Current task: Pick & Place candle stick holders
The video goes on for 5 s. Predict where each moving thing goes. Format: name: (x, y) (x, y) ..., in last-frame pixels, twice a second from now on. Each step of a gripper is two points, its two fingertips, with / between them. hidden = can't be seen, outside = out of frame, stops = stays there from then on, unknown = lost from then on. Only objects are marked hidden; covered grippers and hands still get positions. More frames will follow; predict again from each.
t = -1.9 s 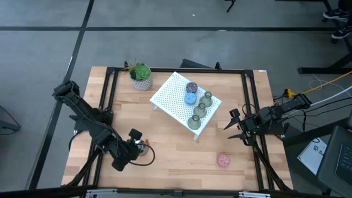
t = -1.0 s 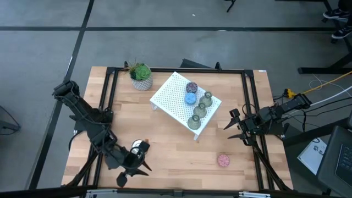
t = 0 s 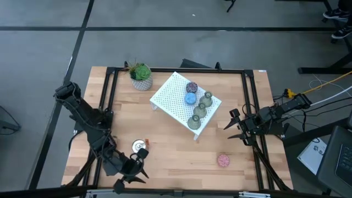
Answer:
robot's left gripper: (149, 178)/(146, 182) (146, 181)/(143, 185) (145, 182)/(142, 186) (154, 179)/(152, 183) (167, 165)/(163, 172) (160, 161)/(156, 168) (155, 155)/(151, 162) (158, 143)/(156, 151) (160, 135)/(159, 142) stops
robot's right gripper: (227, 138)/(224, 130) (227, 138)/(224, 130) (227, 138)/(224, 130) (227, 138)/(224, 130) (227, 138)/(224, 130) (227, 138)/(224, 130) (233, 133)/(231, 125) (231, 126)/(229, 119) (224, 138)/(222, 134) (231, 148)/(230, 145) (229, 162)/(228, 158)

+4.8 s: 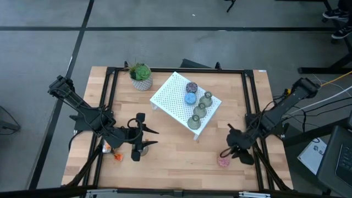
pink patterned round tin: (223, 161) (223, 161) (223, 161) (215, 162) (196, 164) (186, 164) stops
robot's left gripper: (159, 134)/(158, 141) (157, 137)/(156, 144) (155, 140)/(154, 148) (155, 142)/(153, 149) (153, 146)/(151, 153) (153, 151)/(149, 158) (158, 160)/(154, 166) (167, 162)/(163, 169) (171, 151)/(170, 158) (173, 146)/(172, 153) (177, 134)/(176, 141)
robot's right gripper: (232, 157)/(231, 154) (228, 162)/(226, 158) (232, 160)/(231, 157) (220, 158)/(219, 154) (202, 164)/(201, 161) (204, 165)/(203, 161) (226, 154)/(225, 150) (231, 152)/(229, 148) (225, 136)/(223, 132) (225, 128)/(224, 124) (221, 128)/(220, 124)

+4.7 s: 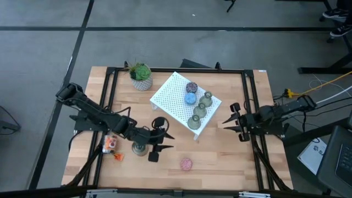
robot's left gripper: (175, 140)/(174, 147) (177, 136)/(175, 143) (181, 146)/(178, 153) (184, 155)/(180, 166) (188, 158)/(184, 170) (191, 159)/(187, 171) (190, 159)/(187, 171) (189, 159)/(186, 171) (187, 160)/(184, 171) (185, 158)/(183, 169) (183, 159)/(180, 170)

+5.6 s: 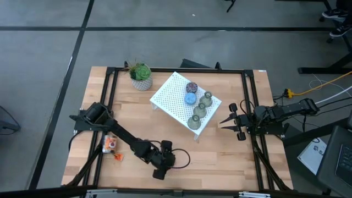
pink patterned round tin: hidden hidden hidden (157, 139) (173, 118) (176, 115) (180, 112) (183, 109) stops
robot's left gripper: (171, 156)/(168, 167) (163, 152)/(160, 163) (159, 147)/(157, 159) (160, 132)/(159, 145) (175, 112)/(176, 124) (181, 106)/(182, 118) (183, 103)/(184, 115) stops

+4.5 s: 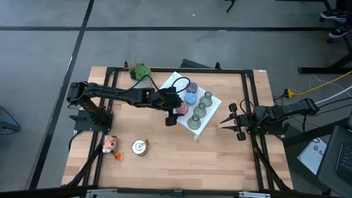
robot's left gripper: (184, 103)/(184, 115) (184, 103)/(184, 115) (185, 103)/(185, 114) (184, 105)/(184, 116) (184, 102)/(184, 115) (183, 100)/(184, 116) (172, 105)/(174, 121) (167, 123)/(164, 139) (165, 136)/(160, 152) (160, 139)/(157, 156) (145, 152)/(140, 168)

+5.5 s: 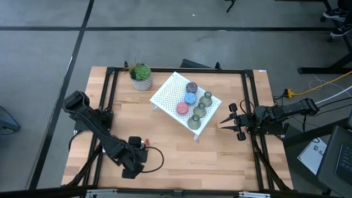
silver metal candle holder: (140, 147) (140, 147) (140, 147) (142, 147) (145, 146) (141, 138) hidden hidden hidden (146, 111) (150, 100)
robot's left gripper: (139, 152)/(137, 167) (140, 152)/(139, 162) (139, 154)/(139, 155) (143, 153)/(142, 154) (143, 152)/(143, 152) (141, 144)/(141, 144) (137, 136)/(137, 136) (138, 122)/(138, 122) (142, 118)/(142, 118) (145, 111)/(145, 111) (150, 96)/(150, 96)

